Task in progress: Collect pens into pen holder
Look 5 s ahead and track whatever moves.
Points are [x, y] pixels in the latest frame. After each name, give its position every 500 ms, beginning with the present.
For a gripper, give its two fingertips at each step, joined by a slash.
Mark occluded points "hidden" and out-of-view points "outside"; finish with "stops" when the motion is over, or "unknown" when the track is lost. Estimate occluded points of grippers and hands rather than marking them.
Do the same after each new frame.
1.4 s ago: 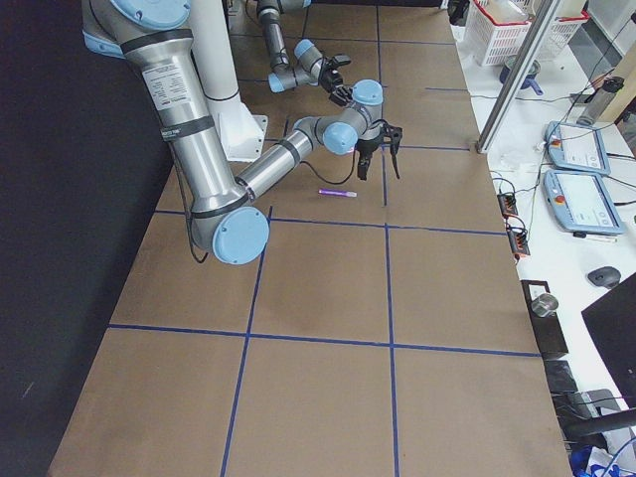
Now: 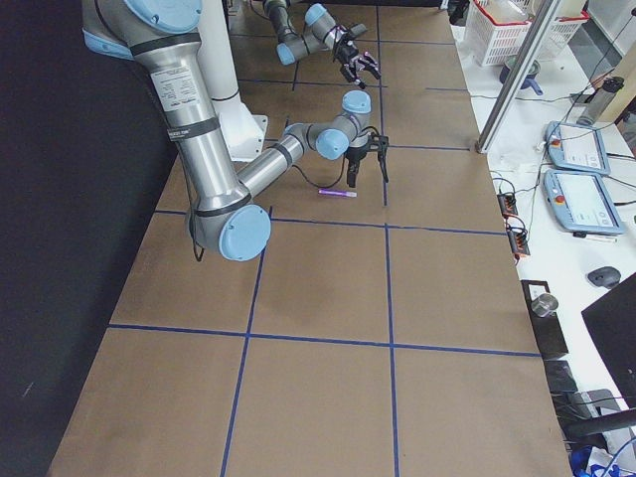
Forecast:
purple pen: [338, 193] [338, 193] [338, 193] [338, 193] [339, 189] [341, 184] [351, 154] [367, 108] [362, 106] [356, 110] [354, 115]
robot's left gripper: [379, 80]/[365, 89] [392, 59]/[381, 65] [393, 37]/[385, 41] stops
robot's right gripper: [356, 167]/[352, 186] [352, 177]/[348, 195] [349, 184]/[346, 202] [348, 187]/[345, 203] [347, 189]/[345, 201] [346, 192]/[346, 195] [363, 152]/[363, 156] [379, 99]/[380, 104] [362, 94]/[364, 98] [363, 103]/[365, 107] [362, 107]/[364, 110]

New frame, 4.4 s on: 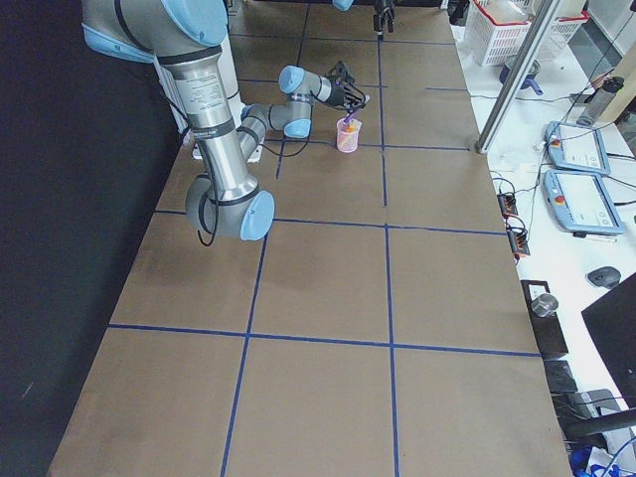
purple pen: [356, 109] [355, 114] [353, 119] [352, 125] [351, 132] stops
robot's left gripper: [390, 34]/[381, 41] [390, 34]/[381, 42] [390, 35]/[381, 42] [390, 35]/[381, 43] [392, 32]/[383, 40] [393, 15]/[387, 24] outside/[387, 4] outside outside outside outside
robot's right gripper: [362, 102]/[364, 106] [363, 106]/[365, 110] [359, 111]/[360, 114] [355, 101]/[361, 111] [358, 91]/[368, 109] [378, 126]/[386, 146] [379, 199]/[385, 221] [364, 264]/[371, 295] [354, 287]/[356, 321] [342, 308]/[342, 344] [339, 316]/[337, 353]

